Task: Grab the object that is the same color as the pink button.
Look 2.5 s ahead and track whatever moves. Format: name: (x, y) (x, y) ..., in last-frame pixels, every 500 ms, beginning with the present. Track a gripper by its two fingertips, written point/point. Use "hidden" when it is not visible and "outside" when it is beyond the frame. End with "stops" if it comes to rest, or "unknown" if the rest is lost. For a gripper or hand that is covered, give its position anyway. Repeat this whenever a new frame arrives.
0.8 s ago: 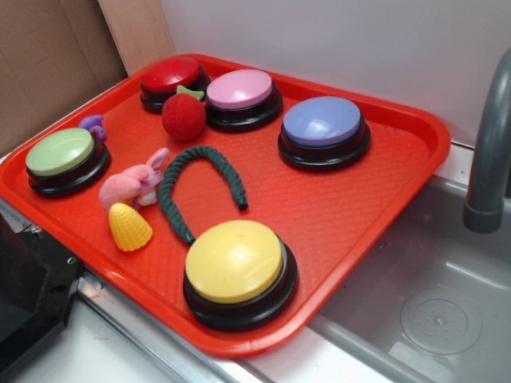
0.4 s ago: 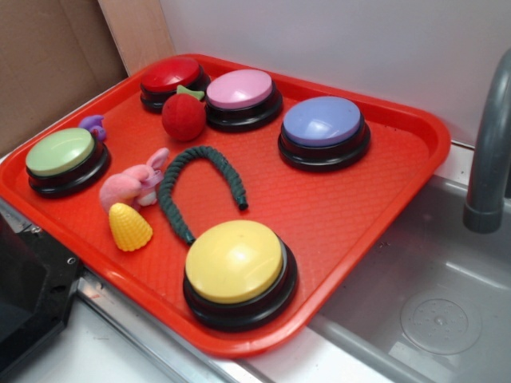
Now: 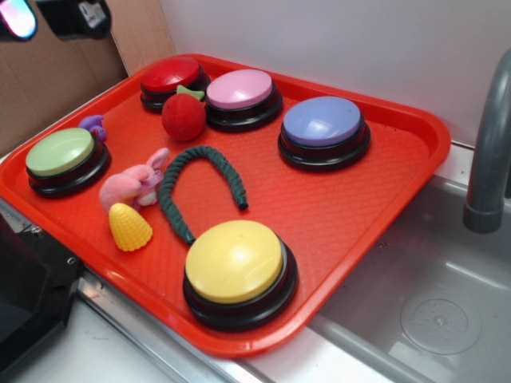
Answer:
pink plush bunny: (133, 184) (133, 184) (133, 185) (131, 187) (130, 188) (121, 136)
robot's right gripper: (30, 34)/(88, 30) (85, 136)/(145, 128) (106, 187)/(166, 181) (125, 192)/(170, 184) (127, 190)/(160, 185) (122, 136)/(155, 132)

